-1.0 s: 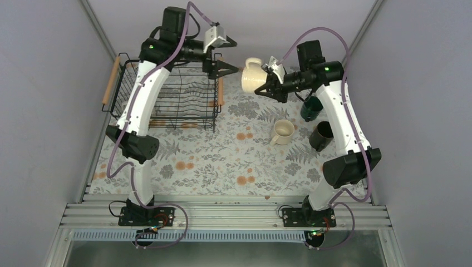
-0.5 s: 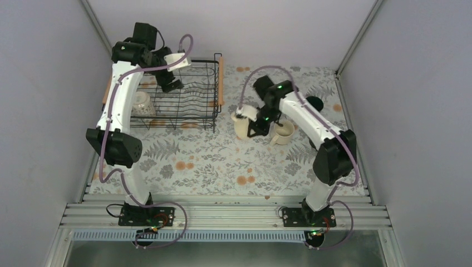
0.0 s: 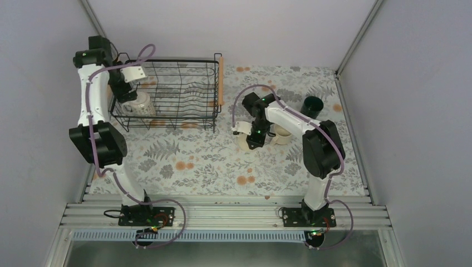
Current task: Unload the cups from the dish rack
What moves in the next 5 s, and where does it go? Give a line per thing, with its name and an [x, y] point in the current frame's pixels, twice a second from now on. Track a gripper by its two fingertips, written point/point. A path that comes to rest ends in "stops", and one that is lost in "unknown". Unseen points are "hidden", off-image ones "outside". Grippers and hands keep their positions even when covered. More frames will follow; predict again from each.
floral mug with orange interior: [143, 105] [143, 105] [143, 105] [145, 104] [162, 105] [171, 105] [169, 104] [172, 102] [177, 91] [200, 44] [220, 45]
robot's left gripper: [127, 78]/[136, 99] [121, 88]/[129, 108] [122, 86]/[129, 105] [129, 93]/[134, 109] [153, 99]/[156, 114] [160, 98]/[163, 114] [156, 102]/[158, 114] [156, 106]/[156, 110] [158, 95]/[159, 98] [193, 55]/[195, 59] [215, 57]/[215, 60]
robot's right gripper: [251, 148]/[251, 147] [248, 149]/[249, 144] [247, 152]/[250, 140] [248, 148]/[251, 133] [248, 148]/[251, 133] [248, 149]/[252, 133] [247, 148]/[251, 133] [245, 143]/[250, 127] [235, 128]/[241, 109] [227, 105]/[231, 79] [242, 84]/[246, 56]

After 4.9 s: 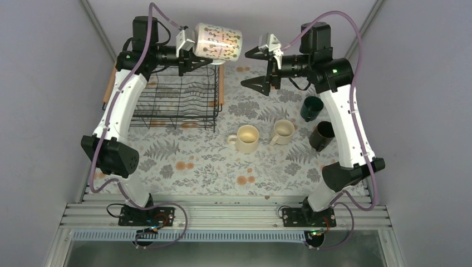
floral mug with orange interior: [218, 44] [239, 52] [239, 52] [251, 75] [263, 95] stops
robot's left gripper: [212, 56]/[212, 59] [235, 67]/[234, 70] [232, 58]/[231, 80] [176, 58]/[188, 80] [115, 40]/[143, 57] [117, 53]/[148, 62] [112, 55]/[145, 62] [113, 61]/[146, 68] [118, 71]/[149, 77] [124, 110]/[152, 114] [124, 116]/[152, 117]
robot's right gripper: [242, 83]/[246, 56] [244, 75]/[246, 59] [244, 67]/[244, 65] [254, 85]/[255, 84] [264, 103]/[265, 102] [263, 104]/[266, 100] [259, 102]/[271, 85] [267, 102]/[285, 84] [284, 122]/[307, 106] [288, 132]/[313, 120] [288, 134]/[312, 123]

